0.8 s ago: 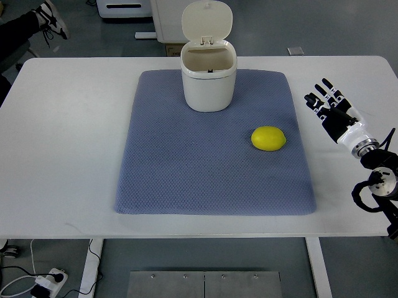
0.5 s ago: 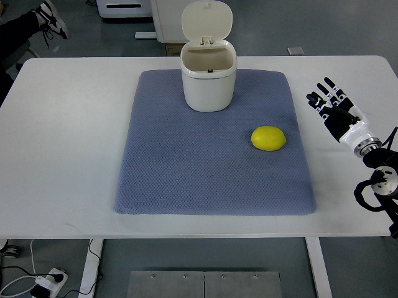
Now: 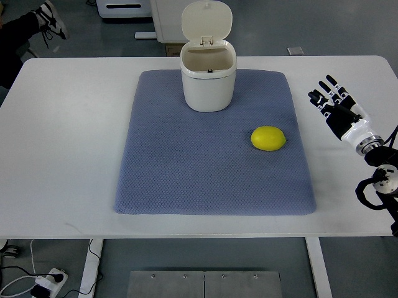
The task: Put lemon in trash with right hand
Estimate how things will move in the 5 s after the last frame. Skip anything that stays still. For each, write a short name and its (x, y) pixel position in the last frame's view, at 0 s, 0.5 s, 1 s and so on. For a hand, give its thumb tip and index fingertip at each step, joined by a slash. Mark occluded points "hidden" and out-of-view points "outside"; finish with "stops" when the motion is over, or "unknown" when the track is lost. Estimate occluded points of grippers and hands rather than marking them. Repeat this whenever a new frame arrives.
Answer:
yellow lemon: (269, 138) (269, 138) (269, 138) (269, 138) (269, 138) (269, 138) (269, 138) (269, 136) (268, 128) (275, 100) (283, 58)
black and white robot hand: (309, 94)/(327, 76) (307, 96)/(323, 71) (305, 98)/(319, 66) (283, 112)/(292, 69) (266, 133)/(270, 86) (260, 146)/(263, 98) (256, 153)/(260, 106) (254, 151)/(257, 112) (253, 138)/(252, 118) (260, 110)/(258, 90) (267, 70)/(266, 50)
bystander's hand, right in image: outside outside (19, 12)/(16, 19) (13, 19)/(11, 25) (9, 16)/(6, 22) (7, 19)/(4, 25) (6, 22)/(3, 28) outside (7, 27)/(4, 33) (9, 26)/(6, 32) (11, 24)/(8, 30)

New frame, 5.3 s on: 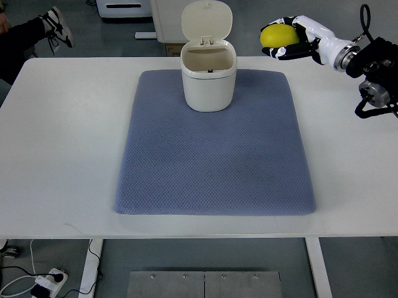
yellow lemon: (279, 37) (245, 24) (226, 43) (223, 45) hidden hidden hidden hidden hidden hidden hidden
black and white robot hand: (262, 50)/(261, 30) (227, 39)/(227, 19) (212, 58)/(210, 36) (210, 60)/(210, 37) (209, 71)/(206, 33) (235, 66)/(234, 24) (272, 57)/(279, 19) (292, 44)/(313, 20) (303, 57)/(326, 42) (310, 76)/(335, 64) (317, 81)/(343, 70)
bystander's hand, right in image: (9, 25)/(7, 32) (3, 26)/(1, 31) (3, 23)/(1, 28) (6, 22)/(3, 28) (4, 24)/(1, 29) (14, 29)/(11, 35) (36, 38)/(33, 46) (63, 24)/(60, 31) (118, 6)/(116, 12) (124, 7)/(121, 13) (87, 14)/(84, 21)

